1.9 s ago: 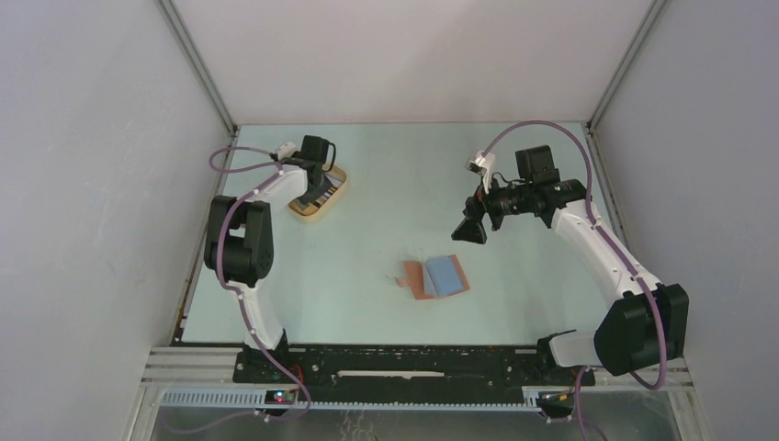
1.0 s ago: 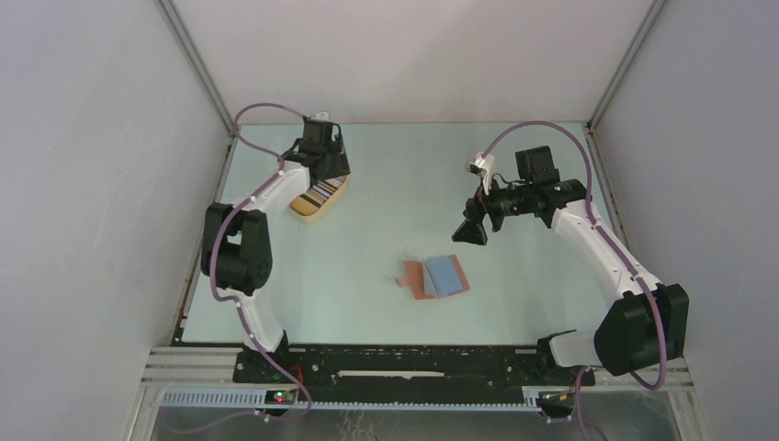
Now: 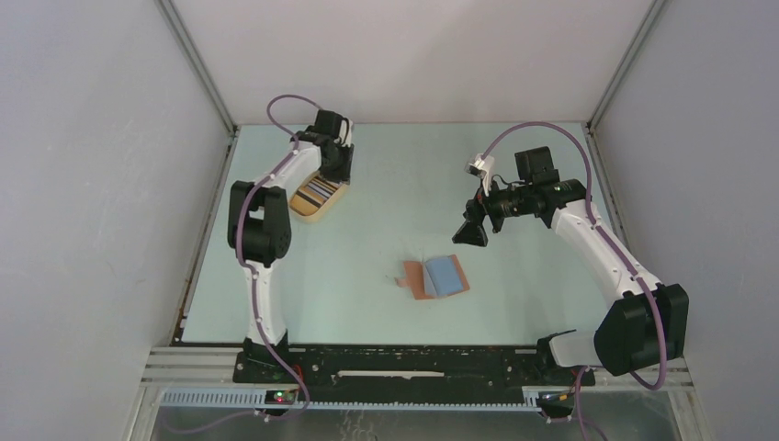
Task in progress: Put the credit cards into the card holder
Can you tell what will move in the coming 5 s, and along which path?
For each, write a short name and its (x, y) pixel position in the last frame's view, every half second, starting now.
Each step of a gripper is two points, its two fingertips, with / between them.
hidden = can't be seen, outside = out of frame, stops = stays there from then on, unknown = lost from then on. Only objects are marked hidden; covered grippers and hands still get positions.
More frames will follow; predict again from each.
tan oval tray of cards: (318, 195) (318, 195) (330, 203) (361, 215) stops
robot's left gripper: (341, 182)/(348, 183) (342, 189)/(345, 189) (357, 196)/(357, 196) (384, 221)/(384, 221) (382, 210)/(386, 217) (344, 179)/(350, 181) (308, 186)/(312, 182) (309, 200)/(313, 193) (316, 212)/(320, 206) (320, 219)/(323, 214) (325, 217)/(328, 213)
robot's right gripper: (453, 239)/(463, 217) (453, 239)/(463, 217) (453, 240)/(462, 218) (453, 240)/(463, 218) (453, 240)/(462, 217) (441, 242)/(449, 219) (379, 200)/(391, 185) (362, 203)/(383, 197) (356, 202)/(379, 198) stops

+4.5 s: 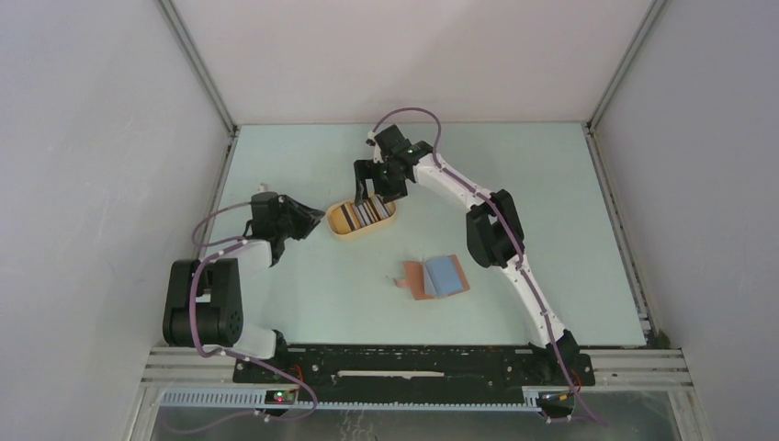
robot's right gripper: (358, 204)/(383, 202) (357, 205)/(382, 204) (353, 208)/(378, 207) (350, 211)/(371, 212) (348, 210)/(367, 212) (349, 211)/(367, 214) (356, 208)/(369, 210) (362, 206)/(371, 208) stops

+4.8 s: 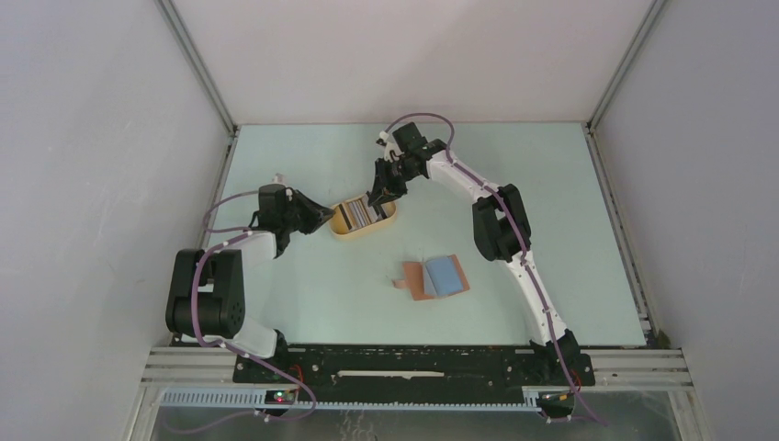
black credit card: (379, 208) (380, 207) (381, 206) (383, 202) (384, 202) (388, 204) (393, 207) (440, 226) (452, 256) stops
robot's left gripper: (332, 214)/(334, 213) (333, 214)/(333, 213) (333, 214)/(334, 213) (333, 211)/(334, 210) (334, 210)/(335, 209) (335, 203)/(335, 202) (355, 197)/(356, 197) (356, 208)/(370, 234) (398, 244)/(409, 278) (412, 243)/(426, 270) (426, 244)/(436, 263)
robot's right gripper: (372, 203)/(374, 204) (376, 203)/(377, 203) (379, 203)/(379, 203) (385, 200)/(385, 200) (385, 199)/(385, 199) (384, 187)/(384, 187) (395, 198)/(395, 198) (444, 221)/(444, 221) (458, 250)/(458, 250) (456, 249)/(456, 249) (448, 253)/(448, 253)

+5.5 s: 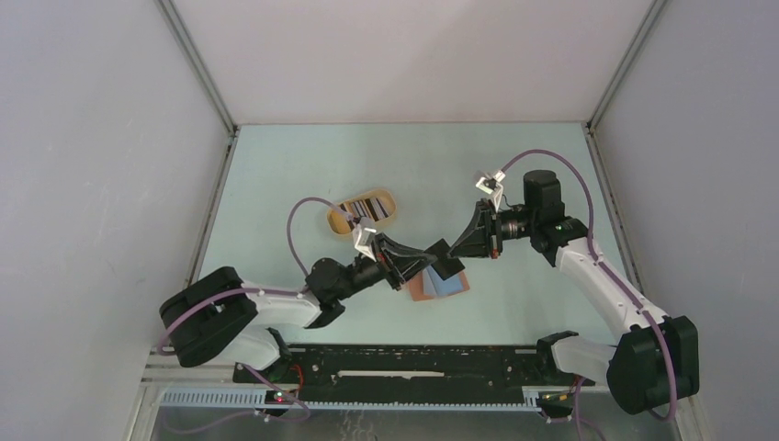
black credit card: (444, 259) (435, 263) (431, 267) (437, 270) (429, 277) stops
robot's left gripper: (436, 254)/(436, 254) (428, 248)/(428, 248) (423, 261)/(423, 261) (436, 266)/(436, 266) (421, 273)/(421, 273) stops
robot's right gripper: (447, 253)/(447, 253) (446, 253)/(447, 237) (458, 254)/(462, 237) (457, 251)/(460, 244) (452, 262)/(454, 259) (448, 273)/(448, 272) (449, 278)/(449, 278) stops

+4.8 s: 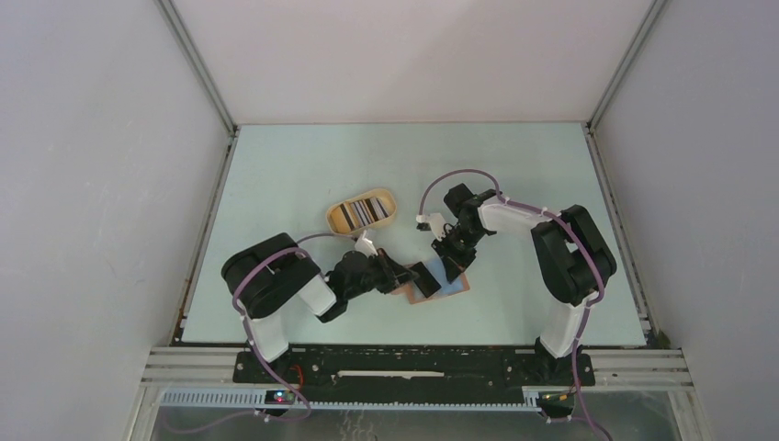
robot's left gripper: (417, 274)/(417, 274) (420, 274)/(420, 274) (423, 276)/(423, 276) (425, 276)/(425, 276) (426, 277)/(426, 277) (428, 278)/(428, 278) stops

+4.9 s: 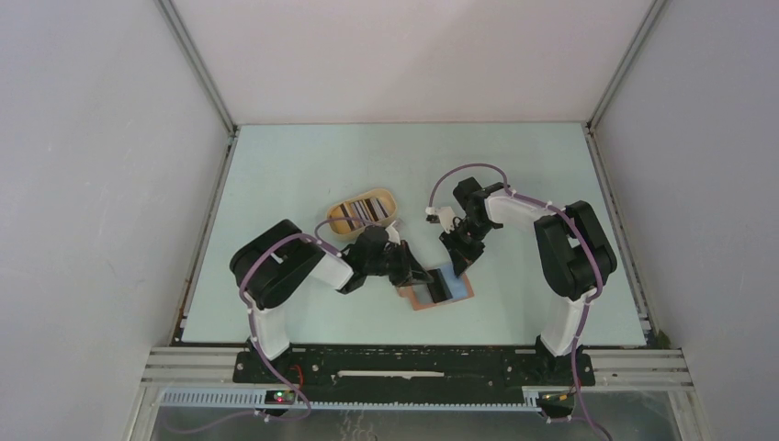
robot's right gripper: (457, 275)/(457, 275) (452, 264)/(454, 261) (436, 295)/(435, 293) (420, 293)/(420, 293) (428, 288)/(428, 288) (438, 284)/(438, 284) (449, 273)/(449, 269) (453, 272)/(453, 270) (427, 283)/(427, 283) (431, 281)/(431, 281) (436, 276)/(436, 276)

